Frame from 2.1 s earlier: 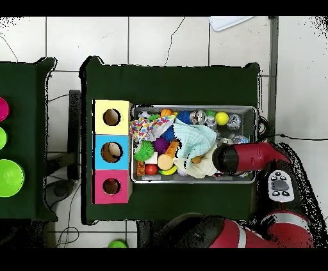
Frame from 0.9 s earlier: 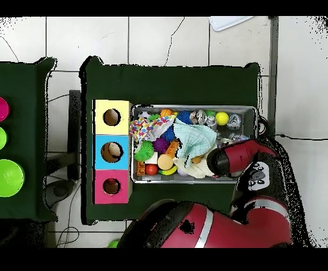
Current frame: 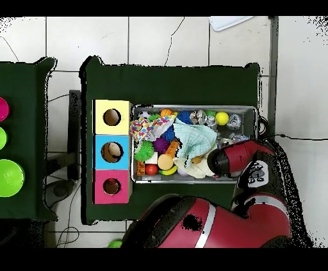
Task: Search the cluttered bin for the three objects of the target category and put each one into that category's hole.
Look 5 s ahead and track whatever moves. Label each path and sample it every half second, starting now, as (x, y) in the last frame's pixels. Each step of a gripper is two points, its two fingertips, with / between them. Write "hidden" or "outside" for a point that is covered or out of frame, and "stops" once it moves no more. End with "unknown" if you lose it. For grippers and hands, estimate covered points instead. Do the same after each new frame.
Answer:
small yellow toy with white loop: hidden hidden hidden (234, 169) (213, 165) (193, 163) (180, 166) (171, 171) (156, 179) (148, 179) (137, 178)
gripper: (245, 159)/(246, 159) (246, 158)/(247, 158) (252, 163)/(253, 163) (242, 161)/(244, 160) (218, 157)/(220, 157) (195, 156)/(197, 156) (183, 159)/(185, 159) (174, 165)/(176, 165) (159, 174)/(160, 174) (151, 175)/(153, 175) (141, 169)/(143, 169)

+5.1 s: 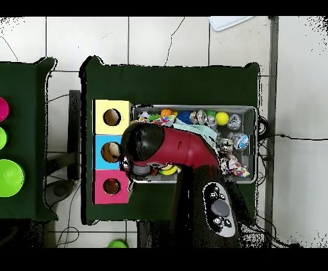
small yellow toy with white loop: (134, 178) (124, 178) (116, 181) (114, 186) (117, 189) (117, 190) (116, 189) (113, 188) (109, 188) (109, 192) (111, 198)
gripper: (137, 170)/(139, 170) (127, 171)/(129, 171) (118, 173)/(120, 173) (118, 179)/(120, 179) (121, 184)/(123, 184) (121, 184)/(122, 184) (120, 183)/(121, 183) (117, 181)/(119, 181) (113, 180)/(115, 180) (112, 186)/(114, 186) (115, 195)/(116, 195)

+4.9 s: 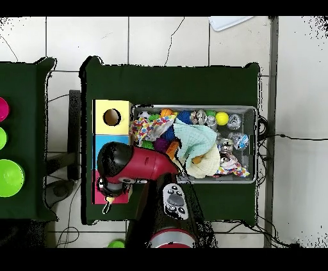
small yellow toy with white loop: (111, 197) (111, 198) (108, 197) (106, 195) (107, 192) (108, 189) hidden hidden hidden hidden hidden
gripper: (114, 193)/(115, 193) (114, 194)/(115, 194) (111, 193)/(113, 193) (108, 193)/(110, 193) (105, 195)/(116, 196) (106, 195)/(116, 196) (112, 197)/(123, 197) (132, 189)/(143, 188) (146, 173)/(157, 172) (159, 156)/(169, 154) (173, 152)/(184, 151)

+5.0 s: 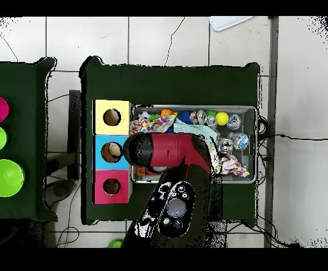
cream cloth: (199, 163) hidden hidden (199, 163) (198, 163) (198, 164) (197, 164) (197, 164) (195, 164) (193, 165) (191, 165)
gripper: (173, 152)/(184, 151) (190, 147)/(200, 145) (198, 137)/(208, 135) (205, 138)/(215, 136) (214, 148)/(224, 147) (210, 156)/(220, 155) (207, 156)/(217, 157) (207, 156)/(217, 157) (208, 156)/(215, 157) (206, 155)/(206, 155) (200, 154)/(200, 154)

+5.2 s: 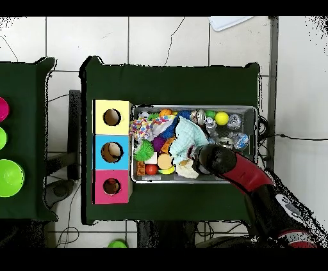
light blue cloth: (188, 140) (186, 139) (182, 136) (169, 133) (162, 132) (160, 131) (160, 131) (164, 133) (173, 138) (183, 138) (192, 139)
cream cloth: (190, 165) (188, 164) (184, 163) (168, 160) (152, 159) (150, 158) (150, 158) (155, 160) (170, 164) (179, 163) (191, 162)
small brown toy: (184, 162) (181, 160) (176, 156) (154, 149) (136, 143) (135, 141) (135, 140) (142, 145) (168, 161) (183, 159) (197, 158)
gripper: (195, 153)/(195, 153) (194, 152)/(194, 152) (190, 149)/(190, 149) (170, 147)/(170, 147) (151, 146)/(151, 146) (149, 144)/(149, 144) (150, 144)/(150, 144) (161, 150)/(161, 150) (185, 156)/(185, 156) (204, 150)/(204, 150) (217, 146)/(217, 146)

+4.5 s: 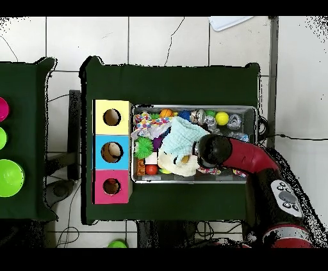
light blue cloth: (183, 138) (193, 139) (206, 141) (214, 142) (220, 143) (214, 142) (205, 142) (198, 142) (188, 143) (179, 144) (175, 144)
cream cloth: (180, 163) (193, 162) (206, 163) (218, 163) (227, 163) (223, 165) (212, 168) (200, 171) (187, 174) (176, 178) (171, 179)
small brown toy: (185, 159) (198, 157) (210, 156) (220, 157) (227, 157) (216, 157) (198, 155) (185, 157) (173, 161) (163, 165) (159, 167)
gripper: (205, 149)/(205, 149) (218, 146)/(218, 146) (232, 146)/(232, 146) (247, 144)/(247, 144) (250, 143)/(250, 143) (238, 150)/(238, 150) (217, 153)/(217, 153) (201, 157)/(201, 157) (185, 159)/(185, 159) (176, 164)/(176, 164) (172, 166)/(172, 166)

